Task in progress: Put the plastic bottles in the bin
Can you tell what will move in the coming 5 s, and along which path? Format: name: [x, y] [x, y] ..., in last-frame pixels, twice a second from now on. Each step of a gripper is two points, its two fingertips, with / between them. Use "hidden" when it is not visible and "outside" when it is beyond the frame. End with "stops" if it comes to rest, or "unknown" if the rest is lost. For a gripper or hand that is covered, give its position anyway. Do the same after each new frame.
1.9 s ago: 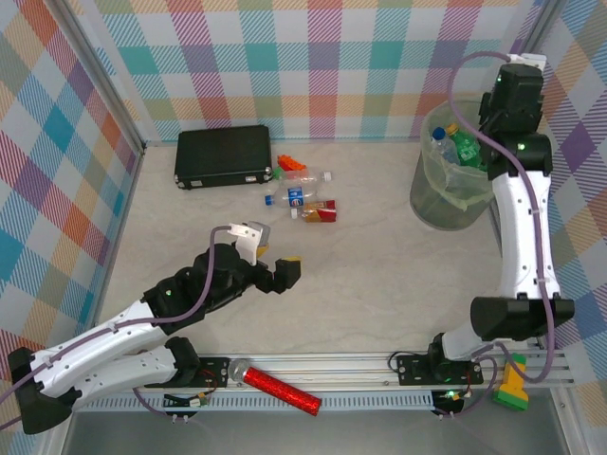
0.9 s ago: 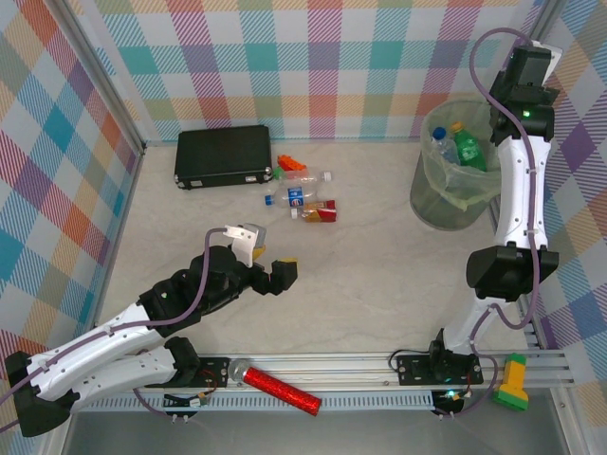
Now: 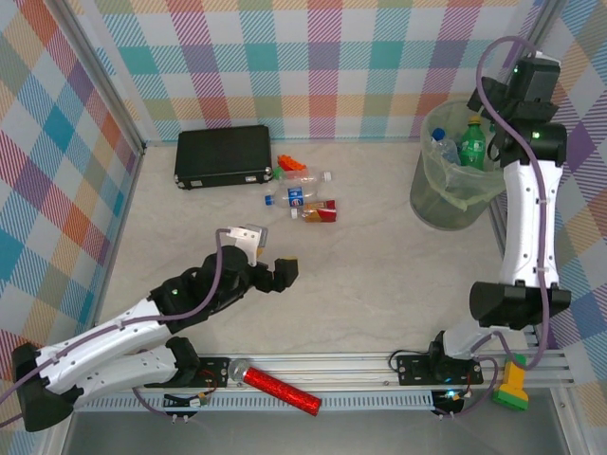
red-label amber bottle: [315, 211] [315, 211] [315, 211] [315, 212] [315, 213] [312, 217] [311, 220] [309, 221] [307, 220] [313, 203] [367, 166]
robot's left gripper: [262, 250]/[294, 260] [266, 239]/[300, 239] [265, 232]/[298, 222] [229, 233]/[263, 221] [211, 245]/[246, 232] [212, 248]/[247, 236] [211, 249]/[246, 237] [210, 250]/[245, 239] [209, 250]/[244, 239] [207, 251]/[242, 240] [214, 248]/[249, 240]
robot's right gripper: [488, 91]/[530, 108] [414, 149]/[453, 158] [360, 197]/[395, 197] [314, 199]/[344, 195] [304, 203]/[331, 196] [300, 218]/[327, 210] [296, 220]/[322, 205] [301, 231]/[322, 214] [299, 233]/[311, 223] [302, 206]/[316, 194] [365, 164]/[382, 159]

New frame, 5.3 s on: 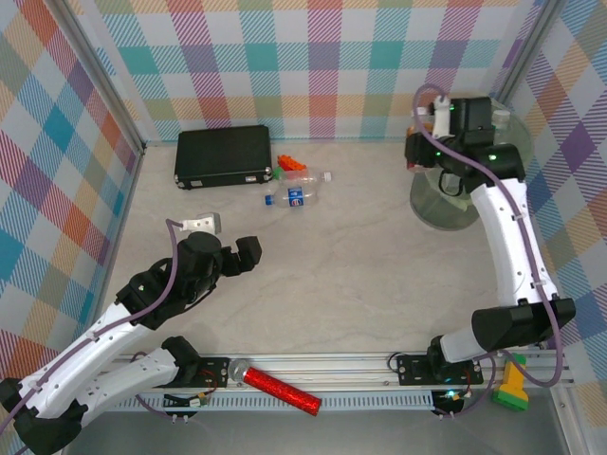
red-label amber bottle: [417, 147] [487, 136] [492, 146] [498, 157] hidden [495, 167] stops
blue-label Pepsi bottle: [292, 196] [292, 196] [292, 196] [292, 196] [292, 196] [292, 196] [292, 197] [292, 197] [292, 202] [291, 207] [292, 220]
robot's left gripper: [218, 247]/[252, 241] [222, 251]/[255, 246] [222, 253]/[255, 247] [222, 253]/[255, 247] [226, 253]/[260, 248] [227, 249]/[262, 243] [212, 249]/[248, 238] [190, 261]/[226, 248] [187, 264]/[224, 251] stops
robot's right gripper: [413, 146]/[431, 146] [481, 126]/[500, 133] [495, 134]/[515, 142] [492, 131]/[522, 144] [469, 131]/[507, 149] [381, 158]/[419, 161] [307, 197]/[338, 190] [276, 199]/[302, 186] [272, 202]/[295, 187] [273, 219]/[295, 201] [278, 229]/[297, 207]

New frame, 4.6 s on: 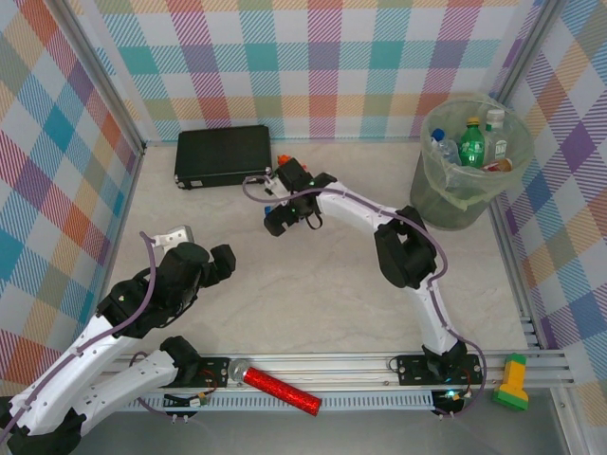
blue-label Pepsi bottle: [291, 208] [292, 222] [293, 227] [293, 231] [293, 232] [293, 232] [309, 212] [364, 180] [437, 156] [456, 136] [455, 120]
robot's left gripper: [188, 264]/[224, 251] [188, 266]/[223, 253] [188, 267]/[223, 254] [187, 268]/[222, 255] [184, 270]/[220, 257] [184, 270]/[220, 257] [185, 269]/[220, 256] [200, 262]/[234, 252] [207, 259]/[241, 251] [207, 259]/[241, 250] [208, 252]/[243, 243]
robot's right gripper: [273, 227]/[296, 208] [279, 231]/[298, 208] [283, 238]/[299, 216] [268, 240]/[282, 218] [270, 237]/[279, 222] [269, 231]/[277, 218] [272, 220]/[281, 207] [337, 148]/[353, 139] [437, 118]/[458, 120] [467, 90]/[487, 97] [468, 76]/[488, 83]

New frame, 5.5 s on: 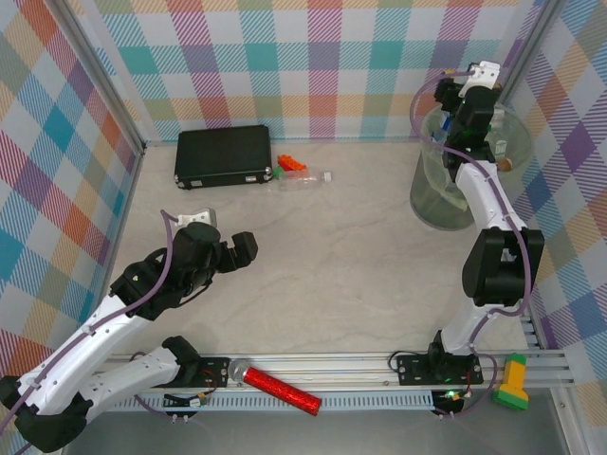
clear unlabeled bottle: [300, 180] [300, 180] [300, 180] [300, 180] [300, 180] [300, 180] [300, 180] [300, 181] [301, 182] [300, 178] [312, 191]
robot's left gripper: [213, 248]/[248, 239] [211, 248]/[246, 239] [208, 251]/[243, 243] [223, 245]/[259, 240] [229, 244]/[265, 239] [232, 244]/[267, 241] [233, 244]/[267, 242] [230, 246]/[264, 244] [227, 247]/[262, 246] [225, 249]/[259, 247] [223, 250]/[257, 248]
robot's right gripper: [454, 74]/[486, 81] [449, 78]/[488, 86] [437, 83]/[475, 92] [368, 126]/[404, 126] [329, 166]/[359, 172] [321, 176]/[339, 189] [323, 170]/[334, 187] [321, 170]/[328, 187] [322, 174]/[326, 182] [321, 163]/[325, 171] [330, 169]/[337, 175]

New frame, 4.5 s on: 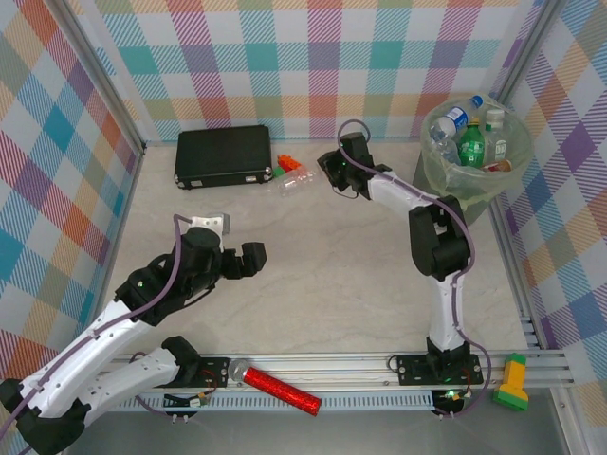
clear unlabeled bottle: [300, 178] [312, 191] [360, 160] [424, 148] [465, 141] [476, 143] [475, 145] [476, 145] [476, 145] hidden hidden
robot's left gripper: [225, 249]/[259, 247] [223, 250]/[257, 248] [240, 243]/[273, 243] [252, 238]/[283, 239] [254, 236]/[284, 237] [256, 238]/[286, 239] [257, 238]/[287, 240] [255, 239]/[285, 241] [255, 241]/[284, 242] [254, 240]/[283, 242] [249, 242]/[279, 244]
robot's right gripper: [321, 164]/[325, 172] [329, 170]/[337, 176] [379, 133]/[391, 136] [436, 115]/[452, 118] [507, 97]/[525, 101] [503, 104]/[519, 106] [505, 125]/[519, 130] [509, 115]/[523, 119] [493, 137]/[506, 142] [486, 119]/[501, 121] [482, 105]/[495, 101]

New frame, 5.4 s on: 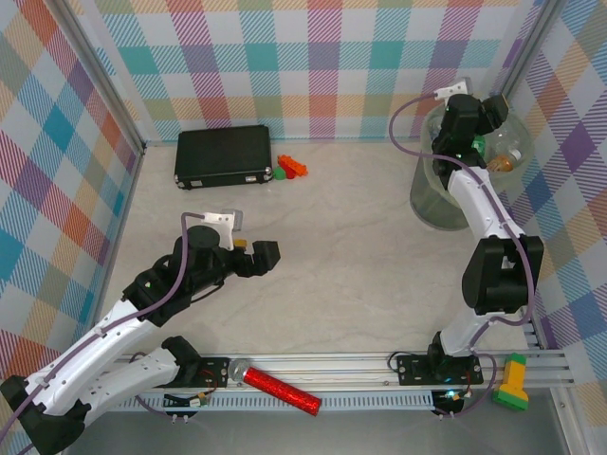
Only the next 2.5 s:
robot's left gripper: [246, 242]/[276, 244] [243, 243]/[273, 246] [243, 245]/[273, 247] [227, 243]/[261, 240] [185, 250]/[222, 241] [156, 248]/[190, 232]
robot's right gripper: [473, 112]/[498, 102] [482, 116]/[513, 115] [459, 133]/[490, 134] [414, 151]/[458, 151] [390, 213]/[426, 210] [394, 232]/[428, 230]

